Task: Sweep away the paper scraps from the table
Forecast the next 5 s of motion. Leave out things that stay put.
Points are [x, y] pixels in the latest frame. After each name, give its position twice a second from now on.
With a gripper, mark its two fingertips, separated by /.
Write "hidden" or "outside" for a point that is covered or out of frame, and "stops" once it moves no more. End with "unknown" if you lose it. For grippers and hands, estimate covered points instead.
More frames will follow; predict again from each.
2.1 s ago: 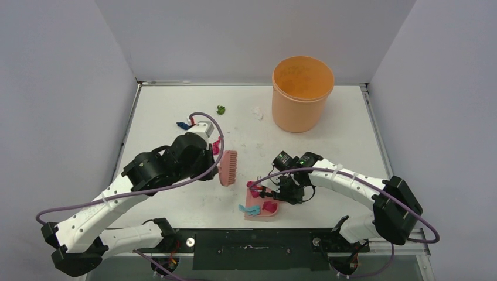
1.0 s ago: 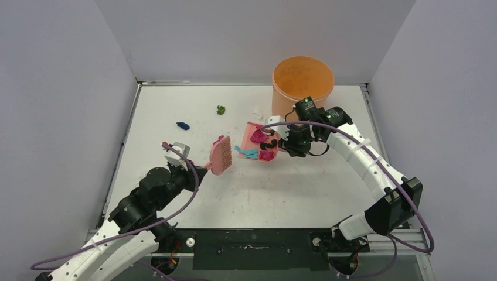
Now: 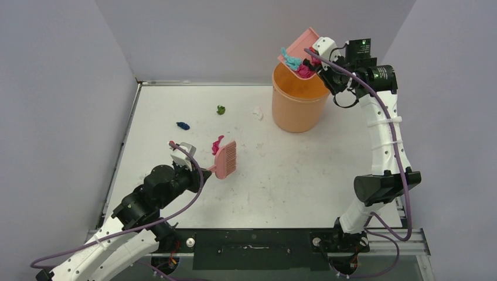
pink dustpan: [303, 54] [316, 50] [328, 50] [335, 49] [331, 50] [307, 135] [289, 180] [283, 172] stops
robot's right gripper: [327, 84]/[333, 78] [354, 72]/[360, 65] [351, 74]/[353, 66] [359, 70]/[361, 62] [354, 75]/[358, 67] [324, 163]/[325, 155] [317, 192]/[319, 185] [308, 185]/[311, 179] [308, 193]/[312, 181] [309, 185]/[314, 176] [309, 185]/[312, 177]

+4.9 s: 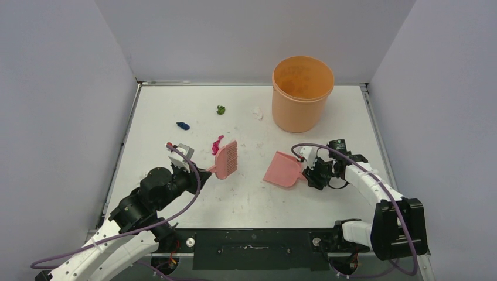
pink hand brush: [224, 161] [224, 160] [225, 121] [243, 101] [247, 111] [236, 124] [211, 150] [162, 144] hidden [152, 164] [166, 176]
pink dustpan: [284, 171] [287, 162] [295, 157] [296, 157] [292, 158] [287, 159] [286, 159] [286, 159] [286, 159] [283, 163] [279, 167]
twisted magenta paper scrap: [217, 144] [217, 144] [217, 144] [217, 144] [217, 144] [217, 145] [208, 154] stops
white paper scrap: [258, 113] [258, 113] [258, 113] [258, 113] [249, 121] [236, 134] [220, 159] stops
white paper scrap: hidden [148, 178] hidden hidden hidden hidden hidden [148, 178] [148, 178] hidden [175, 187]
robot's left gripper: [209, 171]/[211, 172] [209, 171]/[211, 172] [215, 133]/[217, 133] [235, 108]/[237, 106] [244, 110]/[245, 108] [225, 129]/[226, 128] [198, 156]/[199, 155] [156, 152]/[159, 151] [146, 155]/[148, 155] [155, 161]/[158, 162] [171, 167]/[174, 168]
robot's right gripper: [309, 184]/[312, 177] [311, 183]/[314, 177] [325, 174]/[328, 168] [323, 179]/[327, 173] [313, 178]/[317, 172] [314, 177]/[317, 171] [313, 178]/[317, 172] [313, 178]/[317, 172] [313, 178]/[316, 172] [311, 180]/[315, 173] [308, 181]/[310, 175]

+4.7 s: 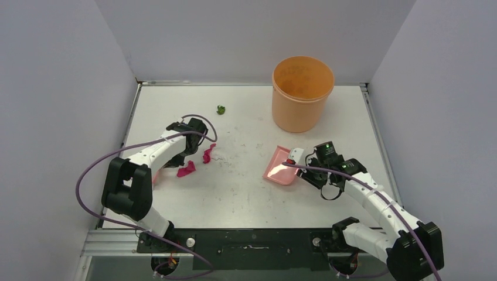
pink hand brush: [158, 174] [171, 177] [212, 169] [216, 175] [223, 178] [218, 168] [212, 158] [223, 154] [237, 148] [220, 170] [224, 180]
pink dustpan: [282, 166] [277, 168] [265, 175] [259, 186] [255, 192] [257, 185] [259, 177] [261, 172] [260, 172] [265, 179] [267, 179]
twisted magenta paper scrap: [208, 154] [208, 154] [216, 152] [217, 153] [220, 154] [219, 153] [219, 152] [234, 159] [250, 167] [256, 173] [260, 177]
folded magenta paper scrap: [186, 169] [186, 170] [225, 163] [225, 163] [229, 164] [231, 164] [232, 164] [235, 170] [238, 175] [236, 176] [242, 179]
white paper scrap: [220, 159] [220, 159] [229, 155] [229, 155] [231, 156] [230, 154] [230, 153] [241, 155] [254, 159] [260, 166] [265, 166]
white paper scrap: hidden [175, 187] [221, 189] [225, 190] [235, 189] [244, 183] [253, 177] [260, 173] [264, 173] [272, 181] [274, 181]
robot's left gripper: [160, 165]/[163, 166] [178, 168]/[181, 168] [204, 168]/[207, 168] [193, 171]/[195, 171] [222, 178]/[225, 178] [224, 158]/[227, 158] [199, 140]/[201, 141] [223, 145]/[225, 146] [232, 150]/[235, 151] [209, 168]/[211, 168] [223, 175]/[225, 175]
robot's right gripper: [310, 181]/[313, 174] [304, 180]/[306, 173] [294, 184]/[295, 177] [289, 193]/[289, 187] [283, 196]/[284, 189] [288, 187]/[289, 181] [292, 183]/[294, 177] [288, 182]/[290, 176] [287, 180]/[289, 174] [297, 187]/[299, 181] [295, 193]/[296, 187]

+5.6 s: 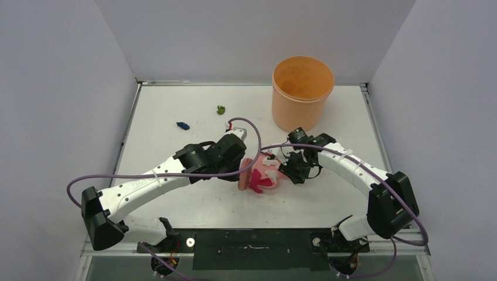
pink hand brush: [245, 174] [232, 151] [222, 177] [239, 190] [251, 183] [239, 170] [216, 160] [213, 158] [205, 158] [208, 159] [213, 162]
pink dustpan: [266, 172] [266, 168] [278, 180] [274, 196] [273, 187] [274, 176] [271, 162] [269, 130] [294, 81] [320, 56] [339, 45]
twisted magenta paper scrap: [263, 181] [257, 178] [270, 187] [263, 200] [265, 192] [267, 183] [264, 169] [260, 136] [285, 84] [314, 62] hidden
folded magenta paper scrap: [255, 182] [247, 180] [239, 189] [251, 189] [264, 176] [269, 166] [269, 151] [268, 119] [299, 72] [321, 51] [328, 41]
white paper scrap: [269, 162] [266, 158] [278, 169] [271, 184] [275, 181] [277, 174] [273, 160] [270, 128] [298, 81] [325, 61] hidden
white paper scrap: [272, 175] [269, 172] [283, 181] [277, 196] [277, 191] [279, 182] [277, 169] [273, 138] [298, 91] [323, 69] hidden
robot's left gripper: [235, 174]/[238, 175] [222, 158]/[225, 159] [212, 178]/[215, 178] [228, 192]/[231, 192] [246, 183]/[249, 184] [235, 173]/[238, 173] [200, 171]/[203, 172] [204, 175]/[206, 175] [193, 172]/[196, 173] [195, 174]/[198, 174] [199, 175]/[201, 176]
robot's right gripper: [294, 182]/[296, 176] [291, 180]/[293, 174] [308, 186]/[309, 180] [306, 203]/[306, 196] [301, 195]/[302, 188] [306, 189]/[308, 182] [301, 178]/[303, 171] [296, 148]/[298, 141] [319, 106]/[324, 101] [343, 84]/[349, 79] [359, 72]/[363, 65]

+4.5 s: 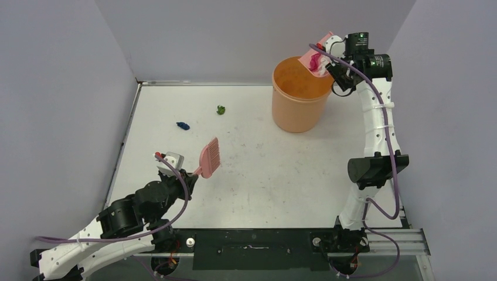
pink hand brush: [208, 159] [213, 162] [213, 162] [210, 159] [193, 144] [195, 106] [216, 88] [224, 98] [205, 119] [179, 126] [175, 120]
pink dustpan: [320, 56] [339, 45] [346, 47] [342, 53] [316, 81] [286, 141] [268, 163] [263, 167] stops
twisted magenta paper scrap: [315, 62] hidden [303, 94] hidden hidden hidden hidden hidden hidden hidden hidden
folded magenta paper scrap: [321, 51] [328, 41] [322, 54] hidden hidden hidden hidden hidden hidden hidden hidden
white paper scrap: [325, 61] hidden [309, 56] hidden hidden hidden hidden hidden hidden hidden hidden
white paper scrap: [323, 69] hidden [296, 84] [299, 94] stops
robot's left gripper: [195, 174]/[198, 174] [199, 175]/[201, 176] [199, 175]/[201, 176] [199, 175]/[201, 176] [180, 163]/[182, 163] [180, 110]/[183, 109] [215, 96]/[216, 95] [221, 99]/[222, 98] [200, 129]/[201, 127] [172, 134]/[173, 132] [173, 127]/[173, 125]
robot's right gripper: [342, 84]/[349, 79] [358, 73]/[362, 65] [370, 71]/[373, 63] [369, 76]/[373, 68] [344, 109]/[349, 102] [313, 175]/[315, 168] [294, 181]/[296, 175] [290, 185]/[292, 179] stops

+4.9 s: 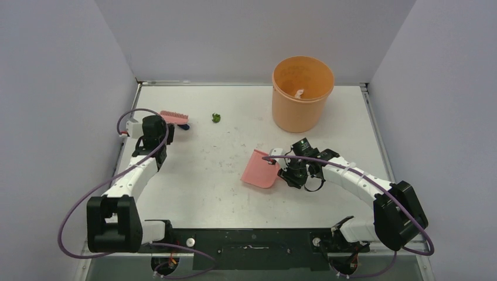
pink hand brush: [173, 119] [184, 130] [200, 135] [209, 125] [213, 114] [215, 124] [208, 146] [200, 130] [186, 135] [190, 152] [204, 160]
green paper scrap: [216, 118] [216, 118] [216, 118] [216, 118] [216, 118] hidden hidden [205, 154] [205, 154] [206, 155] [217, 156]
dark blue paper scrap: [182, 126] hidden hidden [214, 161] [214, 161] [214, 161] [214, 161] [214, 161] [214, 161] [214, 161] [219, 163]
robot's left gripper: [171, 126]/[171, 124] [180, 137]/[181, 135] [211, 173]/[211, 171] [198, 133]/[200, 131] [199, 104]/[200, 102] [208, 128]/[208, 126] [199, 163]/[200, 162] [187, 120]/[189, 119] [178, 137]/[180, 137] [195, 148]/[197, 149] [213, 155]/[215, 156]

